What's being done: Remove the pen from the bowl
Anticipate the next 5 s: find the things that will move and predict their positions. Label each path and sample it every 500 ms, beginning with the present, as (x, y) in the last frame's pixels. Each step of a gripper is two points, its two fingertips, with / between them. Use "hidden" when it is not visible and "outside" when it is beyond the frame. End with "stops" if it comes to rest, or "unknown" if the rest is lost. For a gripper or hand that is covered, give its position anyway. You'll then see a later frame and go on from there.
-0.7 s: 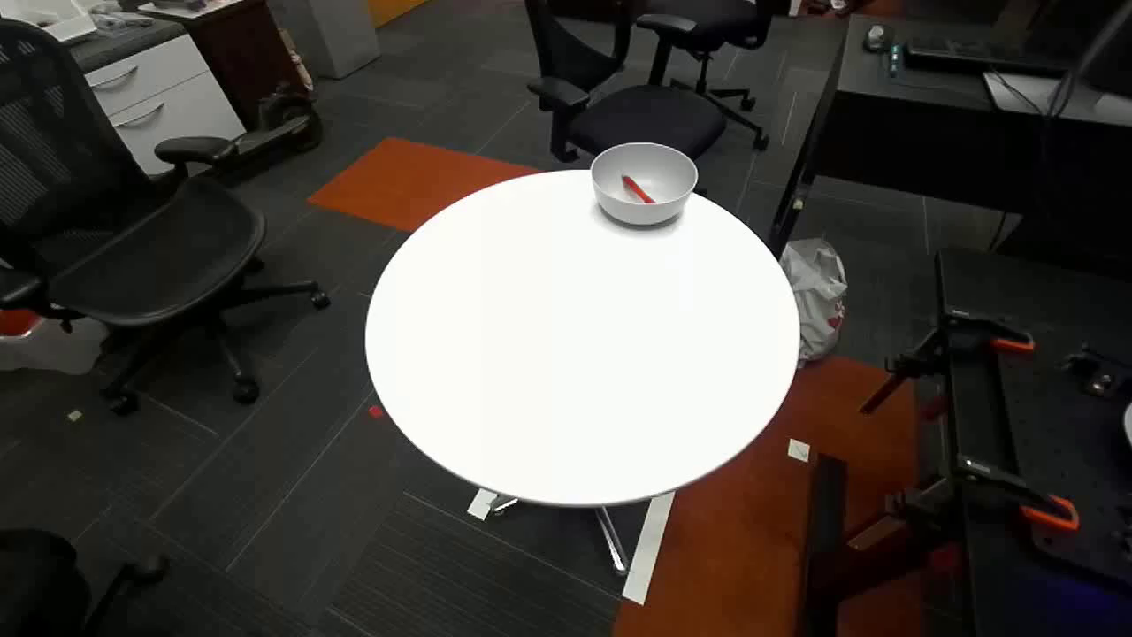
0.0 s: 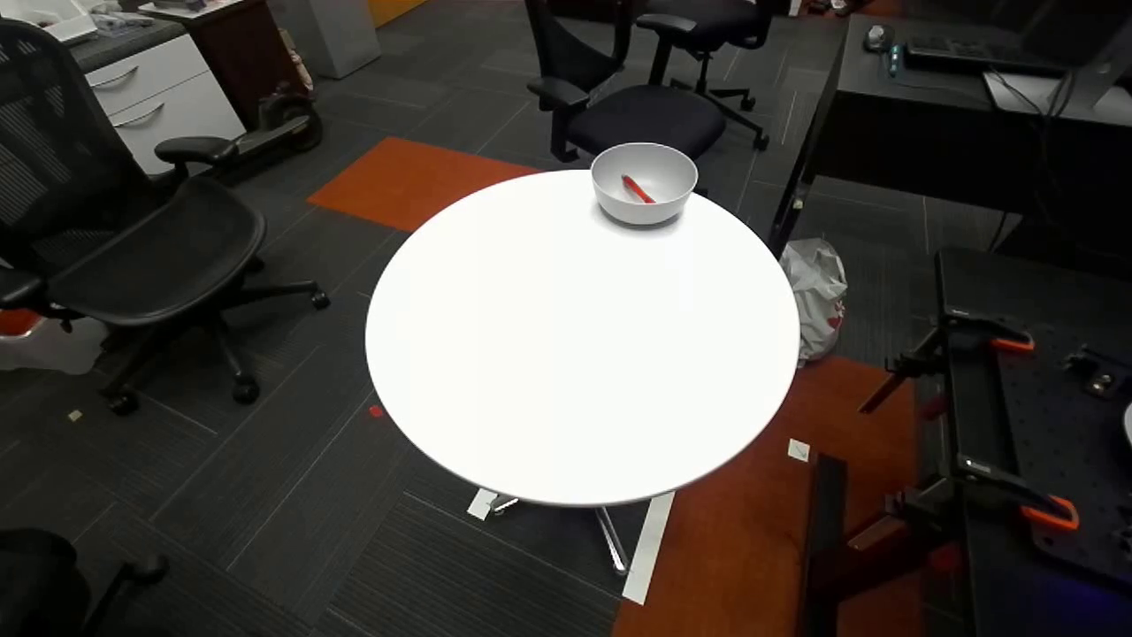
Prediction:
gripper: (1006, 25)/(1046, 48) outside outside/(683, 11) (718, 73)/(655, 89) (712, 111)/(655, 129) (706, 110)/(650, 126) (679, 129)/(625, 137) (661, 151)/(613, 162) (662, 169)/(616, 183) (656, 186)/(632, 194) (646, 187)/(638, 190)

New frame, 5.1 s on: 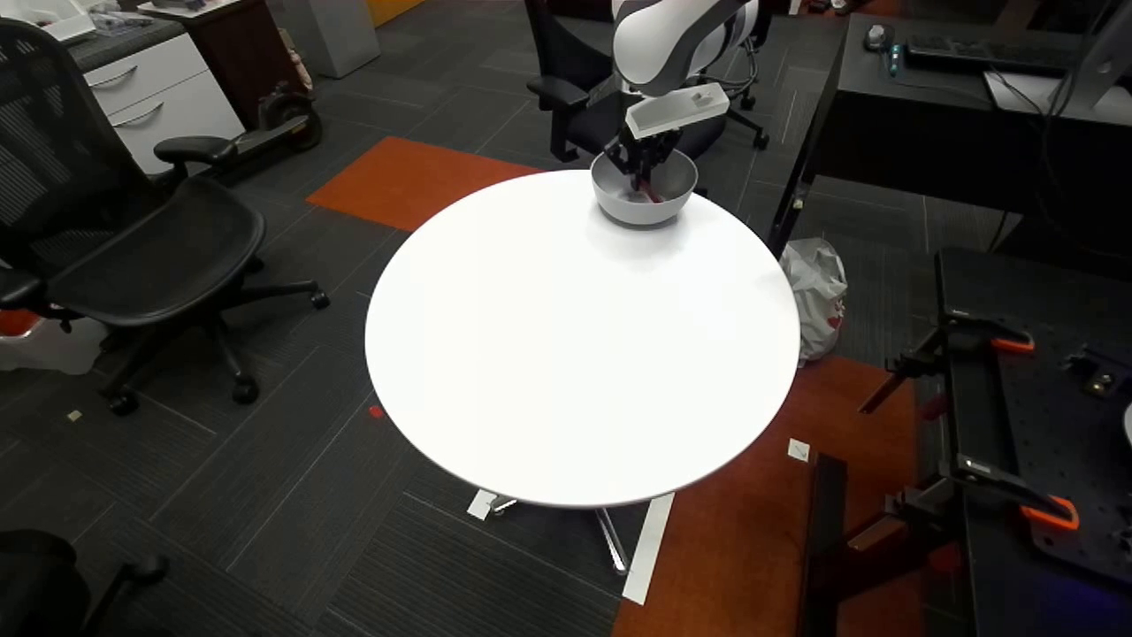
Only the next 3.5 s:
red pen: (649, 193) (649, 159) (672, 185) (701, 225) (730, 265) (739, 289) (735, 299) (725, 297)
gripper: (645, 185)/(638, 187) (642, 144)/(634, 147) (634, 148)/(626, 152) (671, 205)/(663, 209) (706, 249)/(699, 254) (716, 272)/(708, 277) (719, 276)/(703, 287) (716, 237)/(675, 263)

